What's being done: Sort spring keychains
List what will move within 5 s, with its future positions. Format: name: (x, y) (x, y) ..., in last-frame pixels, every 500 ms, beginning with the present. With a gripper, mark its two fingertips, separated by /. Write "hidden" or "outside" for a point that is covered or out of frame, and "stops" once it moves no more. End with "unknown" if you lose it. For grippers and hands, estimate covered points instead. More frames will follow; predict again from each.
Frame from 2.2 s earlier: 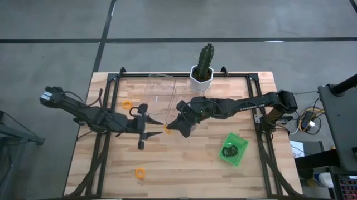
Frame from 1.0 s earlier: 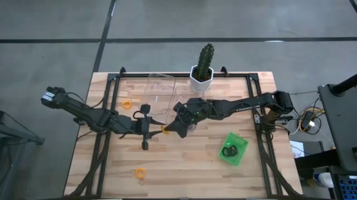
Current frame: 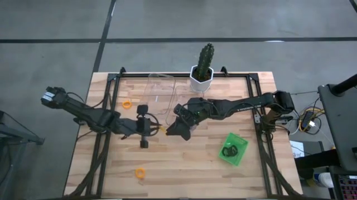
orange spring keychain: (163, 130) (157, 113) (151, 96) (153, 95) (156, 95) (158, 94) stops
robot's left gripper: (162, 126)/(162, 126) (156, 119)/(156, 120) (152, 93)/(152, 93) (157, 87)/(158, 88) (158, 92)/(158, 93) (156, 90)/(157, 91) (153, 88)/(157, 92) (138, 89)/(142, 93) (125, 94)/(130, 96) (120, 97)/(125, 98) (122, 103)/(128, 103)

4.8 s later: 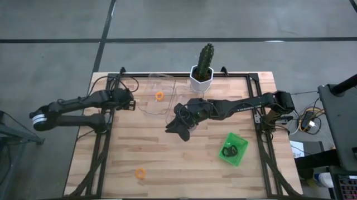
robot's left gripper: (120, 103)/(125, 104) (121, 99)/(126, 98) (123, 99)/(128, 98) (123, 102)/(128, 101) (123, 98)/(128, 97) (117, 105)/(122, 104) (120, 106)/(125, 105) (119, 107)/(124, 106) (119, 109)/(124, 108) (118, 108)/(123, 108) (119, 111)/(119, 111)

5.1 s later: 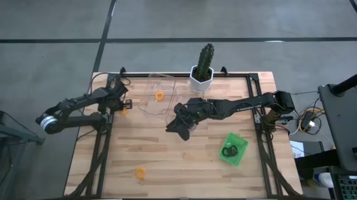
orange spring keychain: (124, 111) (126, 107) (136, 93) (146, 90) (148, 86) (148, 91) (152, 95) (154, 95) stops
robot's left gripper: (119, 110)/(119, 110) (121, 104)/(122, 104) (125, 85)/(125, 85) (147, 87)/(147, 87) (150, 81)/(150, 81) (144, 89)/(144, 89) (147, 94)/(148, 93) (153, 95)/(154, 95) stops

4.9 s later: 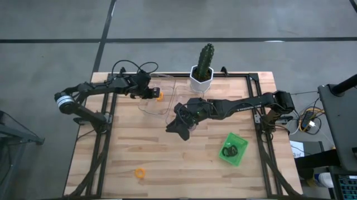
robot's left gripper: (154, 96)/(155, 96) (154, 96)/(155, 96) (154, 96)/(156, 96) (156, 98)/(157, 98) (159, 99)/(160, 99) (151, 117)/(152, 118) (150, 136)/(150, 137) (150, 148)/(151, 150) (140, 158)/(141, 159) (135, 164)/(137, 165) (138, 168)/(139, 169)
robot's right gripper: (166, 131)/(167, 128) (166, 131)/(167, 128) (166, 131)/(167, 128) (166, 131)/(167, 128) (166, 131)/(167, 128) (169, 129)/(169, 126) (183, 126)/(182, 122) (213, 129)/(210, 125) (221, 130)/(218, 127) (217, 132)/(215, 128) (217, 132)/(215, 128)

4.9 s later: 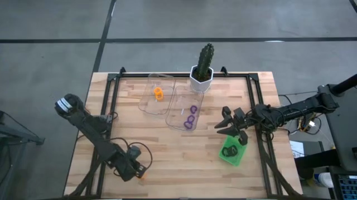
orange spring keychain: (140, 173) (140, 173) (140, 173) (140, 173) hidden hidden (140, 172) (139, 170) (151, 157) (149, 154) (155, 128)
robot's left gripper: (138, 169)/(139, 169) (137, 166)/(139, 167) (139, 165)/(140, 166) (137, 165)/(140, 167) (135, 170)/(138, 173) (134, 170)/(137, 172) (134, 168)/(137, 170) (134, 166)/(135, 166) (149, 152)/(149, 153) (152, 150)/(152, 150) (151, 143)/(151, 144)

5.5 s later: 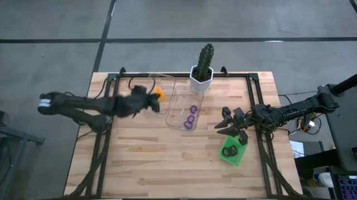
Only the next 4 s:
robot's left gripper: (160, 95)/(160, 95) (158, 87)/(158, 87) (158, 93)/(159, 93) stops

